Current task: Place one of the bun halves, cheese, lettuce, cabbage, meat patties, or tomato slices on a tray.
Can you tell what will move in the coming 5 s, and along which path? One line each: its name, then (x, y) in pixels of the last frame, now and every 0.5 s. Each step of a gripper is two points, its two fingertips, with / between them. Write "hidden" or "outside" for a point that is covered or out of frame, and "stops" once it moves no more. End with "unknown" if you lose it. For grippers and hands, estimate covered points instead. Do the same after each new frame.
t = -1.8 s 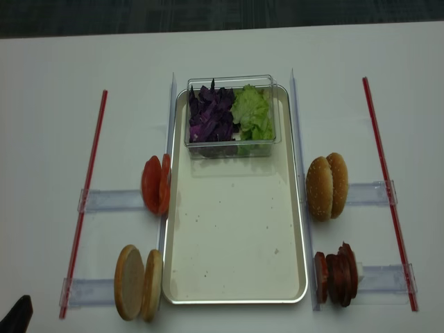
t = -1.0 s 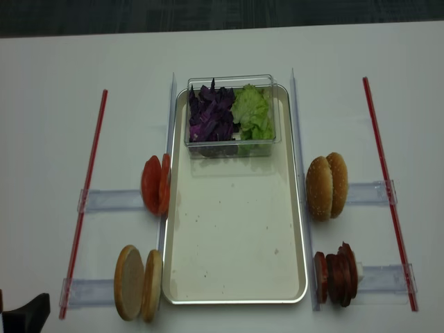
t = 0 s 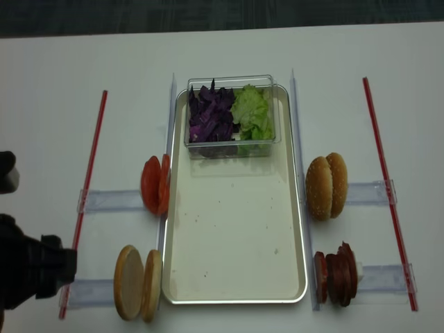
black robot gripper: (55, 293)/(11, 304) (71, 270)/(29, 279) (86, 247)/(46, 253) (105, 239)/(66, 243) (132, 251)/(92, 252) (160, 262)/(120, 263) (171, 271)/(132, 271) (174, 273)/(132, 271) (176, 280)/(134, 276) (174, 282)/(137, 277) (169, 282)/(145, 278)

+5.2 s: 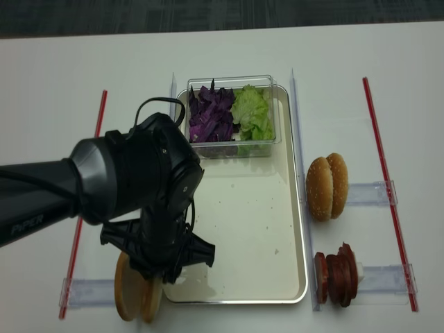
plain bottom bun half: (152, 286) (150, 287) (150, 283) (157, 265) (168, 249) (194, 253) (225, 238) (244, 224) (253, 229) (253, 235) (251, 239)
black robot gripper: (166, 282)/(148, 279) (161, 282)/(147, 280) (160, 277)/(148, 275) (167, 260)/(154, 257) (176, 245)/(164, 242) (201, 245)/(190, 245) (227, 230)/(217, 229) (243, 218)/(233, 217) (251, 224)/(241, 225) (251, 229)/(241, 230) (248, 233)/(238, 235)

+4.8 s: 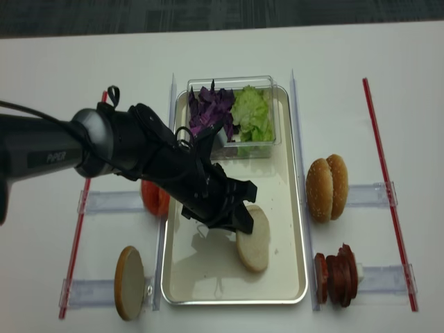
plain bottom bun half: (253, 238) (248, 240) (244, 242) (242, 246) stops
black robot gripper: (250, 232)/(241, 234) (245, 234)/(235, 236) (241, 237)/(228, 239) (231, 237)/(215, 238) (213, 225)/(196, 226) (192, 208)/(174, 206) (164, 195)/(144, 193) (119, 194)/(98, 195) (77, 191)/(55, 195) (63, 180)/(39, 184) (48, 200)/(22, 210)

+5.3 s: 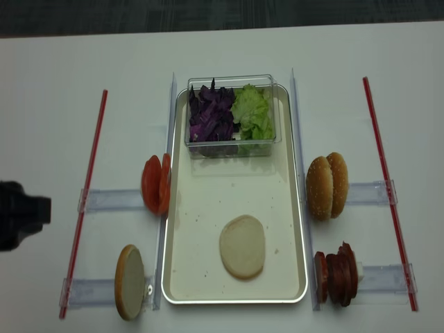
black robot gripper: (40, 229)/(12, 246) (42, 309)/(10, 320) (32, 296)/(3, 296) (29, 297)/(1, 297) (27, 293)/(0, 293) (26, 291)/(0, 291) (24, 294)/(0, 294) (22, 296)/(0, 296) stops

